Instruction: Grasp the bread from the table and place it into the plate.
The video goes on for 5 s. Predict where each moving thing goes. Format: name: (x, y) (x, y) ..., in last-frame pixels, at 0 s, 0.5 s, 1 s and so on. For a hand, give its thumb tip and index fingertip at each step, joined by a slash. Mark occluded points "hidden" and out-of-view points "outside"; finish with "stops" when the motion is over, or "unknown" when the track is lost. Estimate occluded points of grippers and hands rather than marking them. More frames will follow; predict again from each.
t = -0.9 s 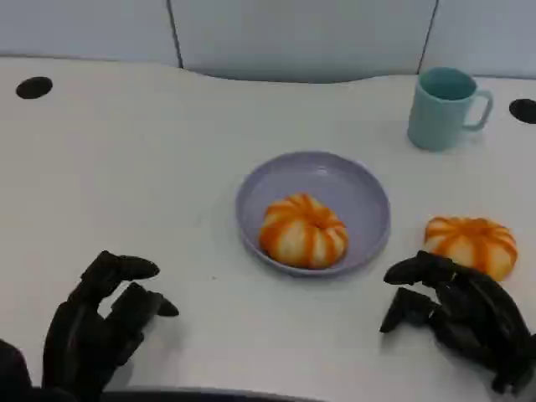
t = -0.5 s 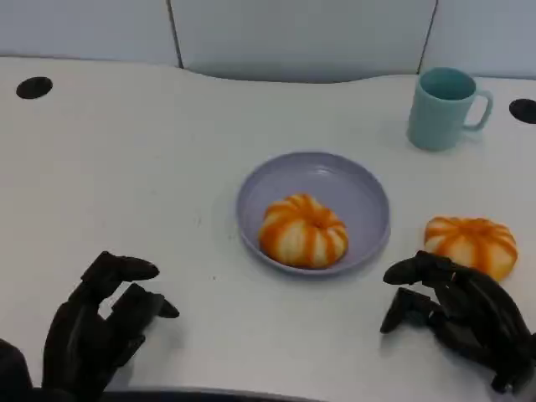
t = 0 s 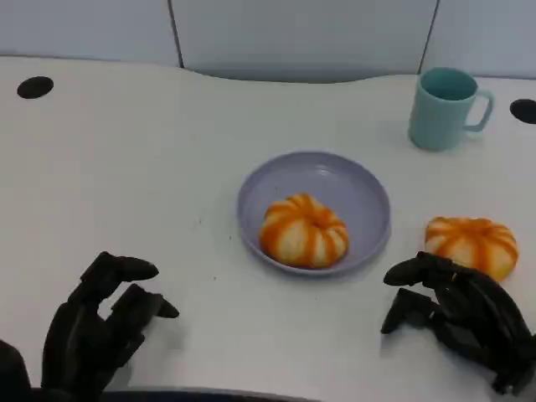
orange striped bread: (303, 232) (303, 232) (234, 200) (164, 167) (149, 186) (148, 218) (148, 224) stops
human hand: outside (206, 183)/(229, 164) (171, 182)/(189, 153) (136, 181)/(149, 141) (128, 208)/(142, 165) (126, 241)/(144, 197) (123, 250)/(140, 199) (117, 240)/(130, 185) (107, 192)/(111, 147) outside outside

